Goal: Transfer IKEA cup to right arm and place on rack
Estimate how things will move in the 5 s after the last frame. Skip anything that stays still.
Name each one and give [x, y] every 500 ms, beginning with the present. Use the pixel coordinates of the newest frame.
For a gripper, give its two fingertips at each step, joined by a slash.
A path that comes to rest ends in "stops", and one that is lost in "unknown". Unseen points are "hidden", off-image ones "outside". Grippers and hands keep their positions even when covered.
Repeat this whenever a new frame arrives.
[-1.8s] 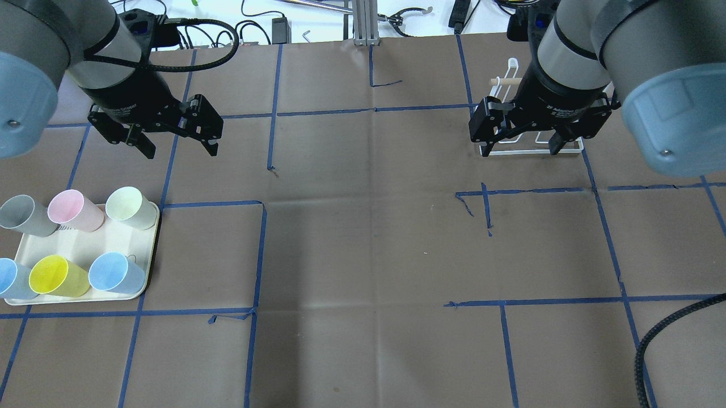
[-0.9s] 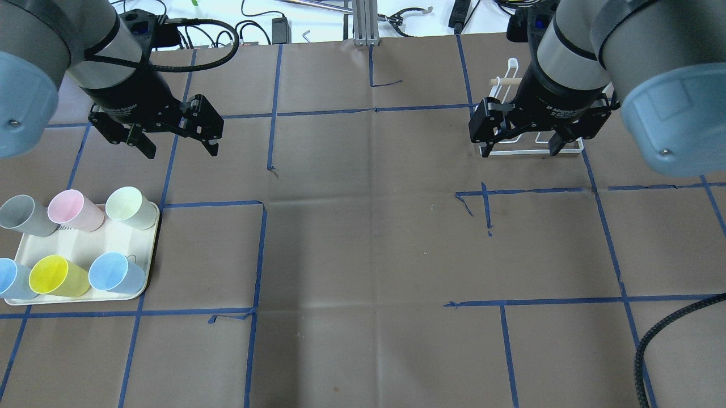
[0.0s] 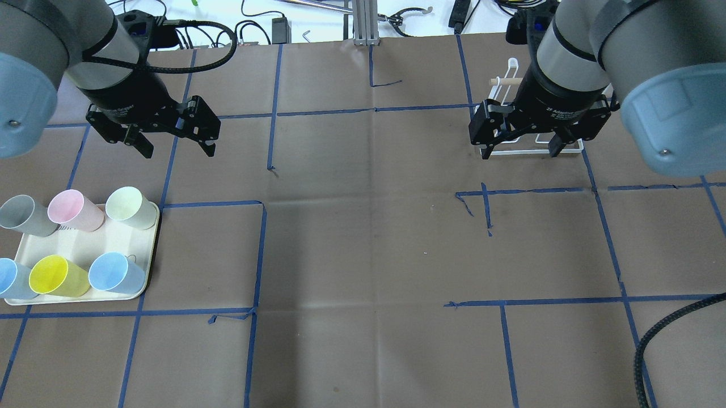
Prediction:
white cup: [132, 209] [132, 209] [132, 209] [132, 209] [132, 209] [132, 209] [132, 209] [132, 209] [127, 209] [114, 196] [99, 155]
robot's left gripper: [154, 154]/[211, 152] [119, 152]/[175, 151] [57, 157]/[111, 156] [67, 155]/[117, 157] [90, 175]/[134, 175] [109, 192]/[150, 191] [120, 207]/[159, 206] [122, 210]/[159, 210] [134, 210]/[148, 210] [127, 191]/[128, 191] [104, 152]/[105, 152]
robot's right gripper: [486, 154]/[547, 153] [485, 155]/[547, 154] [485, 159]/[546, 158] [485, 161]/[545, 160] [483, 162]/[543, 161] [470, 154]/[527, 154] [446, 131]/[498, 133] [416, 104]/[466, 108] [393, 91]/[435, 111] [399, 76]/[427, 115] [407, 78]/[424, 122]

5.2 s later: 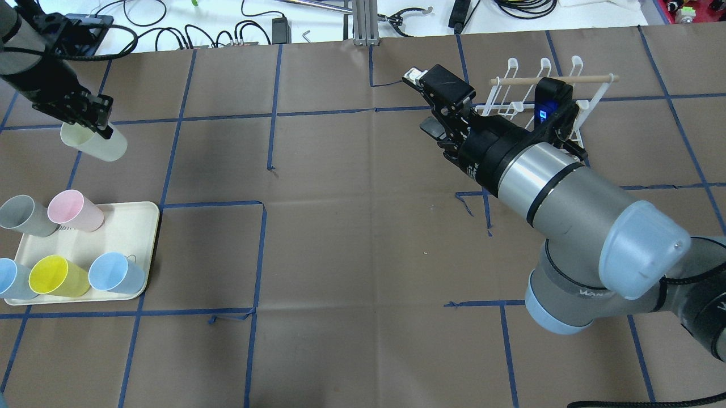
white cup: [94, 141] [159, 95] [226, 57] [287, 21] [320, 51] [349, 64] [369, 81] stops
robot's left gripper: [109, 133]/[110, 133] [175, 91]/[176, 91] [237, 45]/[238, 45] [288, 18]/[289, 18] [324, 63]/[325, 64] [354, 82]/[354, 82] [372, 98]/[373, 99] stops
robot's right gripper: [409, 73]/[424, 119] [414, 66]/[423, 115] [419, 63]/[422, 116] [418, 69]/[421, 122] [422, 69]/[417, 126] [413, 78]/[409, 133] [395, 75]/[395, 130] [389, 67]/[389, 121] [384, 55]/[388, 107] [376, 53]/[380, 105] [372, 57]/[377, 103]

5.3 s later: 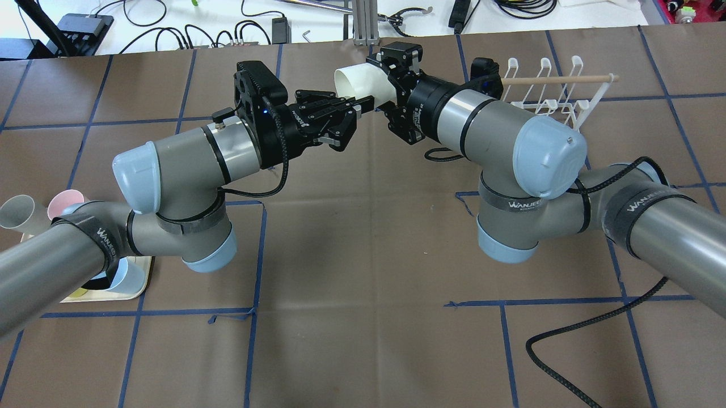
white cup: [366, 85] [366, 85] [368, 79] [393, 60] [438, 42] [480, 32] [510, 22] [515, 27] [521, 32] [517, 48] [513, 65]
robot's left gripper: [372, 100]/[373, 100] [363, 91]/[377, 103] [328, 78]/[359, 104] [271, 59]/[302, 78] [234, 38]/[270, 40] [214, 60]/[258, 57] [186, 117]/[238, 115] [168, 144]/[223, 142] [105, 189]/[161, 185] [49, 234]/[103, 232] [69, 245]/[119, 244]
robot's right gripper: [371, 60]/[375, 98] [371, 59]/[375, 97] [372, 55]/[376, 93] [390, 33]/[396, 69] [441, 12]/[458, 40] [480, 4]/[509, 16] outside [513, 3]/[545, 6] [509, 17]/[539, 20] [504, 33]/[533, 36] [501, 38]/[537, 41]

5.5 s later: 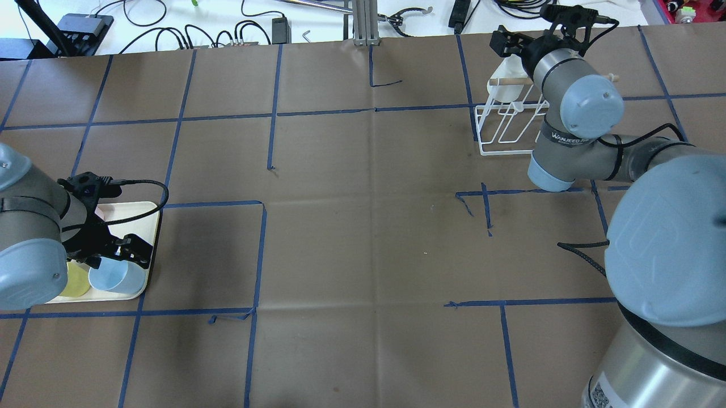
light blue cup: [117, 273] [117, 273] [116, 274] [112, 271] [97, 233] [121, 168] [179, 102] [235, 46] [281, 21] [310, 49] [326, 67]
robot's left gripper: [101, 264]/[146, 263] [107, 272]/[151, 271] [103, 276]/[142, 275] [125, 273]/[130, 273] [112, 235]/[113, 235] [104, 154]/[105, 154] [179, 99]/[180, 99] [241, 26]/[242, 26] [287, 21]/[288, 22] [313, 63]/[314, 63] [336, 91]/[337, 92]
robot's right gripper: [502, 29]/[543, 33] outside outside outside outside/[456, 28] [433, 3]/[438, 57] [435, 12]/[434, 68] stops

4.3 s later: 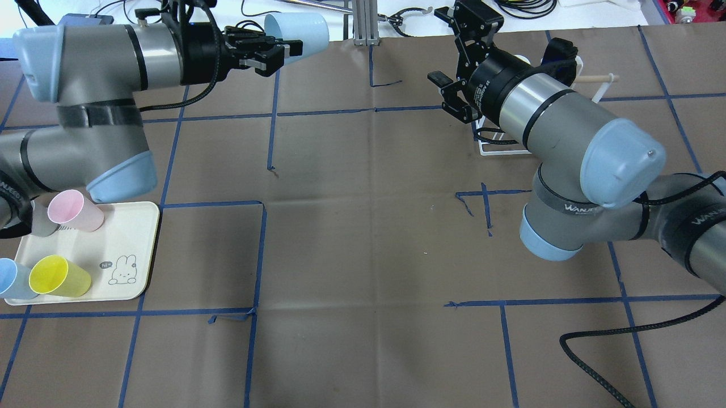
light blue cup: [297, 34] [324, 64] [329, 71] [335, 77] [335, 77] [335, 77] [335, 77] [335, 77] [334, 82] stops
robot's left gripper: [301, 45]/[302, 46] [331, 84]/[332, 85] [338, 93]/[339, 94] [340, 94]/[341, 95] [340, 94]/[341, 95] [340, 93]/[341, 94] [340, 93]/[341, 94] [340, 93]/[341, 94] [340, 93]/[341, 94] [336, 88]/[343, 94] [315, 75]/[345, 102]
robot's right gripper: [440, 13]/[433, 71] [440, 13]/[433, 71] [440, 14]/[432, 72] [421, 36]/[418, 92] [378, 66]/[384, 120] [355, 62]/[366, 116] [345, 53]/[358, 107] [336, 54]/[349, 105] [334, 60]/[344, 101] stops

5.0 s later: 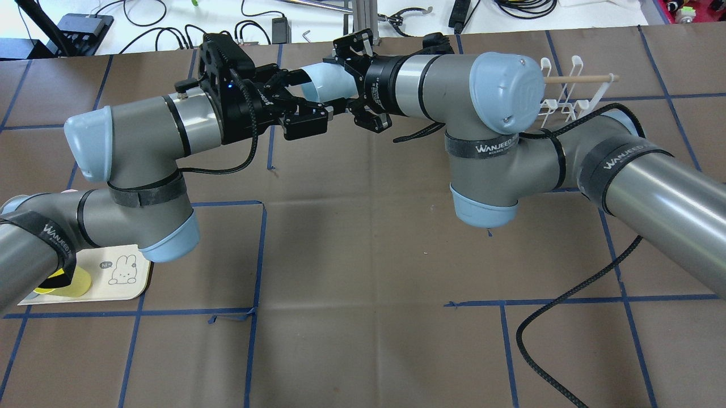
light blue cup: [331, 83] [384, 61] [437, 39] [492, 18] [552, 16] [586, 19] [595, 26] [589, 33] [582, 48] [574, 64] [568, 76]
robot's left gripper: [314, 74]/[345, 102] [262, 57]/[295, 81] [215, 51]/[253, 66] [183, 59]/[228, 63] [171, 111]/[224, 106] [169, 135]/[225, 128] [162, 136]/[218, 132] stops
robot's right gripper: [330, 61]/[340, 99] [356, 38]/[364, 77] [419, 8]/[432, 43] outside/[510, 18] outside/[581, 5] [574, 6]/[607, 4] [581, 21]/[613, 18] [575, 28]/[607, 24] [566, 46]/[596, 43] [566, 37]/[609, 33] [574, 1]/outside

